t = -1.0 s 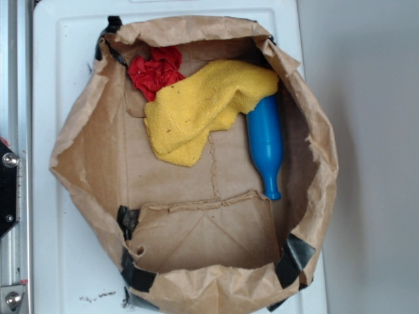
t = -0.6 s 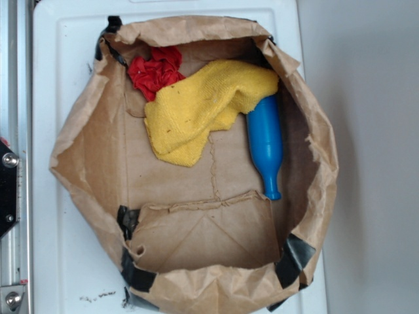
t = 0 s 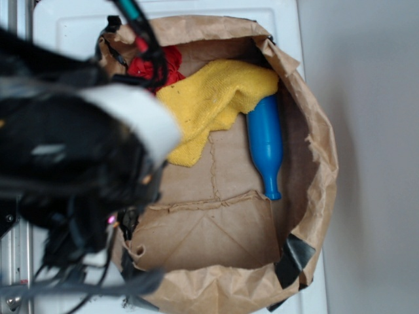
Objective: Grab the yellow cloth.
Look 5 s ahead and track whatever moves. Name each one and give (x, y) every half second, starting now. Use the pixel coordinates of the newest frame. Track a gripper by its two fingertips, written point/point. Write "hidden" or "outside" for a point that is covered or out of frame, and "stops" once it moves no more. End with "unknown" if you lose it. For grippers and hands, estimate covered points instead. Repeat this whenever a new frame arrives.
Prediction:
black robot gripper: (88, 173)/(134, 183) (153, 143)/(204, 153) (212, 137)/(257, 151) (238, 132)/(281, 146) (239, 126)/(283, 138) (238, 111)/(284, 119) (230, 108)/(278, 118) (216, 100)/(264, 113) (144, 72)/(196, 82) (134, 80)/(180, 90) (172, 97)/(215, 105)

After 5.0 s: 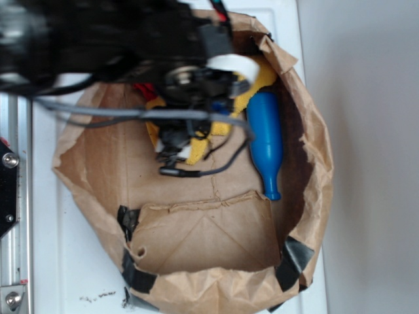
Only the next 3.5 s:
yellow cloth: (205, 103) (205, 103) (205, 103) (206, 106) (206, 107) (203, 107) (198, 107) (185, 118)
black robot gripper: (172, 97)/(215, 105) (188, 85)/(230, 94) (195, 76)/(236, 85) (196, 83)/(232, 91) (204, 89)/(222, 93) (203, 89)/(216, 92) (193, 87)/(206, 90) (175, 88)/(189, 92)

